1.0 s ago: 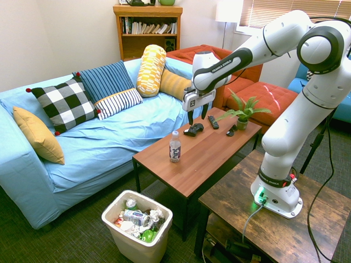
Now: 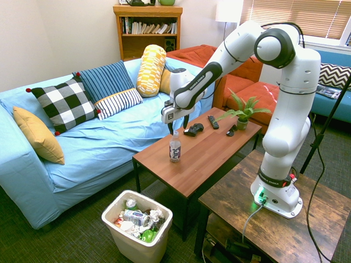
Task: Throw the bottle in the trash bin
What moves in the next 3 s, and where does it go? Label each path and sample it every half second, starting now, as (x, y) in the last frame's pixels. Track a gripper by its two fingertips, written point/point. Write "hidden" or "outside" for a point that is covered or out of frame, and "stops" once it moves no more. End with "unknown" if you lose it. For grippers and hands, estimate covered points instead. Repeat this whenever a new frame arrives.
clear plastic bottle: (175, 147) (175, 147) (175, 147) (175, 147) (173, 141) (146, 152) (132, 178)
robot gripper: (172, 134)/(184, 128) (171, 140)/(183, 134) (171, 141)/(181, 136) (172, 140)/(179, 136) (171, 134)/(177, 131) (143, 144)/(150, 140) (128, 173)/(135, 167)

